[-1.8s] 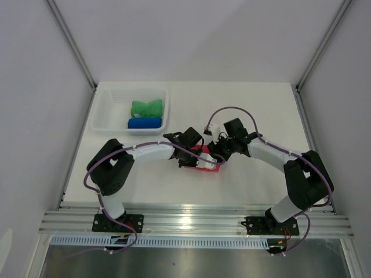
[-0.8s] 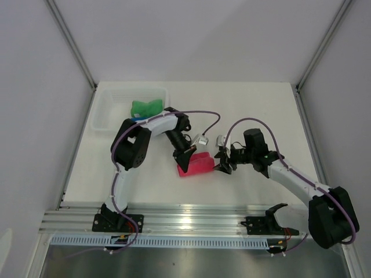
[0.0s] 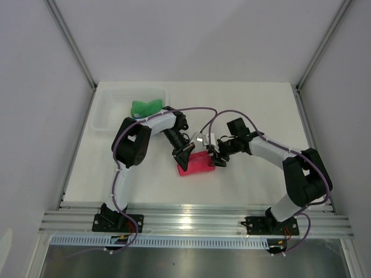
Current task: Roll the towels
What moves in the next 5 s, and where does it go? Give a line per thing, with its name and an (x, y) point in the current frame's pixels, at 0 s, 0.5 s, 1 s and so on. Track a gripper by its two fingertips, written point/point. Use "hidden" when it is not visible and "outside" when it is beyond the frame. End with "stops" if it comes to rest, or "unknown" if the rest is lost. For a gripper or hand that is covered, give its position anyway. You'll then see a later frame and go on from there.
red towel: (196, 164) (195, 164) (195, 170) (197, 173) (197, 172) (196, 169) (196, 168) (196, 166) stops
robot's left gripper: (186, 170)/(186, 170) (186, 169)/(186, 170) (184, 170)/(185, 173) (183, 174)/(183, 175) (180, 157)/(184, 167) (170, 107)/(175, 128) (198, 136)/(197, 151) (199, 162)/(193, 175) (201, 162)/(195, 174) (201, 163)/(198, 169) (200, 164)/(195, 172)
robot's right gripper: (209, 166)/(207, 154) (207, 167)/(206, 164) (207, 172)/(207, 172) (208, 172)/(208, 172) (208, 172)/(208, 172) (208, 169)/(208, 169) (207, 168)/(207, 168) (207, 167)/(207, 167) (208, 167)/(208, 167) (211, 162)/(212, 162) (225, 149)/(227, 149)

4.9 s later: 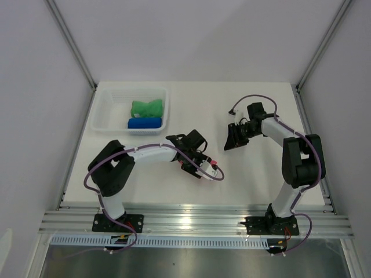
red towel: (198, 164) (196, 165) (192, 163) (180, 151) (151, 120) (130, 116) (116, 118) (114, 122) (111, 125) (110, 128) (110, 130)
white plastic basket: (130, 111) (130, 111) (130, 111) (130, 111) (130, 111) (130, 111) (130, 111) (130, 112) (129, 114) (127, 118) (126, 120)
green rolled towel: (147, 108) (147, 108) (147, 108) (147, 108) (147, 108) (147, 108) (147, 108) (146, 109) (146, 111) (144, 115) (143, 118)
blue rolled towel: (144, 123) (144, 123) (144, 123) (144, 123) (144, 123) (144, 123) (144, 123) (144, 123) (143, 125) (142, 131) (141, 134)
robot's left gripper: (200, 164)/(195, 172) (198, 162)/(194, 171) (198, 161)/(196, 167) (183, 147)/(182, 153) (150, 109)/(151, 115) (119, 102)/(121, 107) (114, 112)/(116, 117) (116, 119)/(116, 124) (115, 125)/(114, 130) (116, 124)/(112, 137) (117, 124)/(111, 139)
robot's right gripper: (224, 149)/(227, 149) (227, 151)/(230, 150) (231, 150)/(233, 149) (230, 146)/(232, 145) (224, 141)/(227, 140) (214, 136)/(217, 135) (211, 139)/(214, 137) (211, 140)/(214, 139) (211, 141)/(214, 140) stops

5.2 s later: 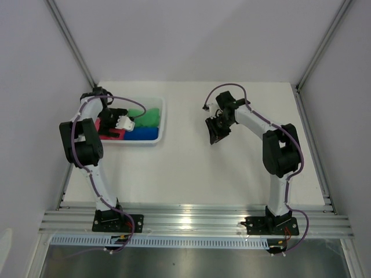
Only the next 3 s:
robot's left gripper: (116, 121)/(111, 137) (115, 121)/(109, 137) (115, 117)/(111, 134) (100, 100)/(117, 113) (73, 147)/(97, 149) (72, 167)/(94, 163) (72, 167)/(94, 163)
robot's right gripper: (211, 144)/(214, 142) (211, 145)/(214, 144) (211, 140)/(215, 139) (224, 105)/(242, 99) (256, 107)/(277, 109) (254, 102)/(274, 105) (254, 93)/(274, 98)

